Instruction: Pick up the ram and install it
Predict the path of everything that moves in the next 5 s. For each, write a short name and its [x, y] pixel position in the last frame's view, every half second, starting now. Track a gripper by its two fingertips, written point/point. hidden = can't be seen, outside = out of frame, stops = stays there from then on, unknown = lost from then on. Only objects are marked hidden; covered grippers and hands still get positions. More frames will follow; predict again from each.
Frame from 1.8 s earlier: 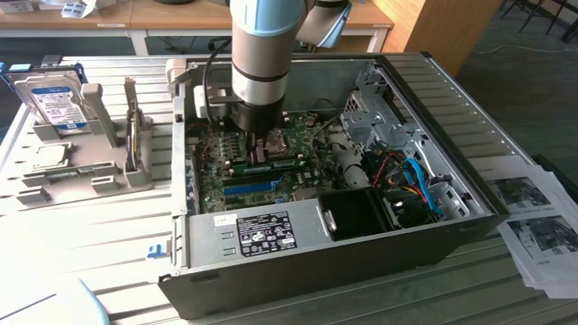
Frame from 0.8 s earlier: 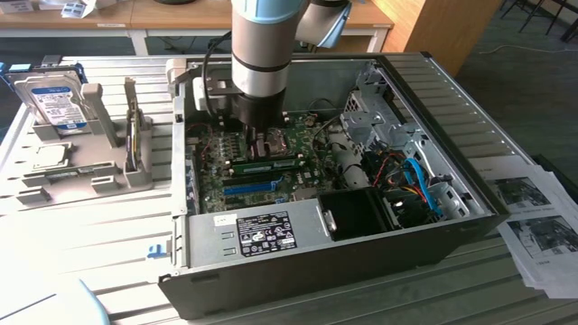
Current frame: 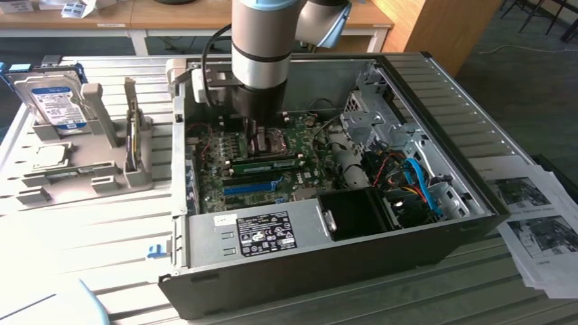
black robot gripper: [255, 155]/[254, 153] [255, 153]/[254, 150] [254, 151]/[253, 148] [254, 149]/[253, 146] [255, 147]/[254, 145] [255, 146]/[254, 143] [255, 144]/[254, 142] [255, 144]/[254, 142] [257, 144]/[256, 142] [260, 144]/[259, 142] [264, 144]/[263, 141]

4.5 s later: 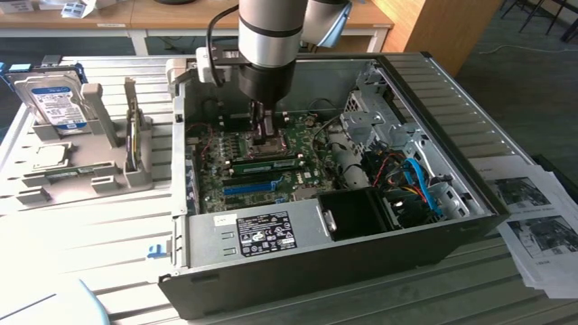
black robot gripper: [260, 144]/[259, 142] [264, 144]/[263, 141] [268, 144]/[267, 141] [272, 143]/[271, 140] [276, 142]/[275, 139] [279, 141]/[278, 138] [280, 138]/[279, 136] [280, 135]/[279, 133] [280, 132]/[279, 129] [280, 129]/[279, 127] [281, 127]/[280, 124]

